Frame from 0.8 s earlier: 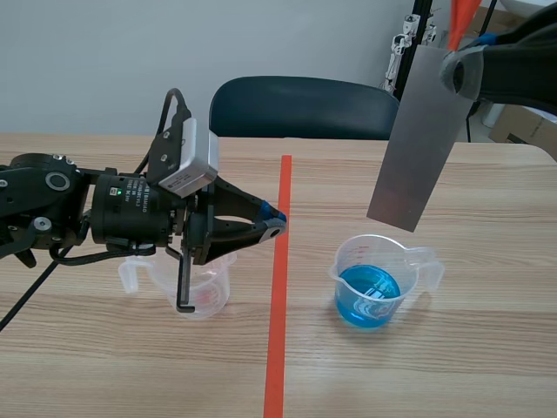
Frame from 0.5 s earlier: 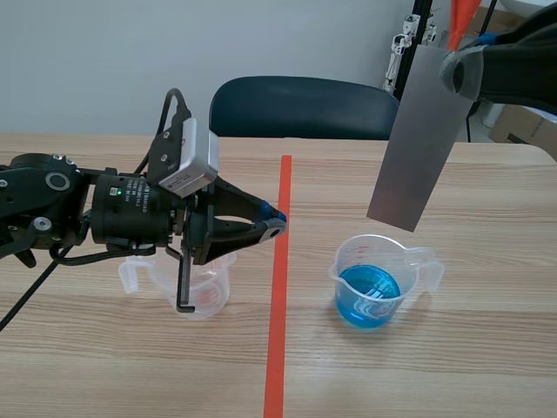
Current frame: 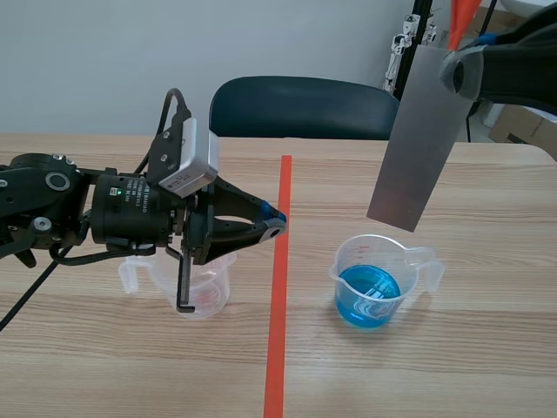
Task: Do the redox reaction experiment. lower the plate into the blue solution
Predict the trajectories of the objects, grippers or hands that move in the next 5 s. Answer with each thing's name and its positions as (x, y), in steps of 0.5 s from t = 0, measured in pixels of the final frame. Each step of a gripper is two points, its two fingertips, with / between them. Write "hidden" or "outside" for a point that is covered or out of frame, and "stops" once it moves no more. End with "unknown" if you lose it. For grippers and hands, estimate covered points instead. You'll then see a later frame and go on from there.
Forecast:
metal plate with orange clip: (422, 128) (425, 127) (426, 129) (415, 147) (404, 171) (393, 196) (383, 217) (378, 229) (376, 245) (378, 254) (379, 258)
robot's left gripper: (279, 224)/(279, 224) (237, 236)/(237, 236) (116, 243)/(116, 243) (32, 278)/(32, 278) (40, 403)/(40, 403) outside outside (93, 409)/outside (91, 404)/outside stops
robot's right gripper: (459, 69)/(459, 68) (459, 68)/(459, 68) (463, 69)/(463, 68) (444, 98)/(444, 98) (420, 125)/(421, 124) (407, 161)/(408, 161) (397, 184)/(398, 184) (389, 203)/(390, 202) (389, 215)/(389, 214) (390, 228)/(391, 227) (391, 224)/(391, 223)

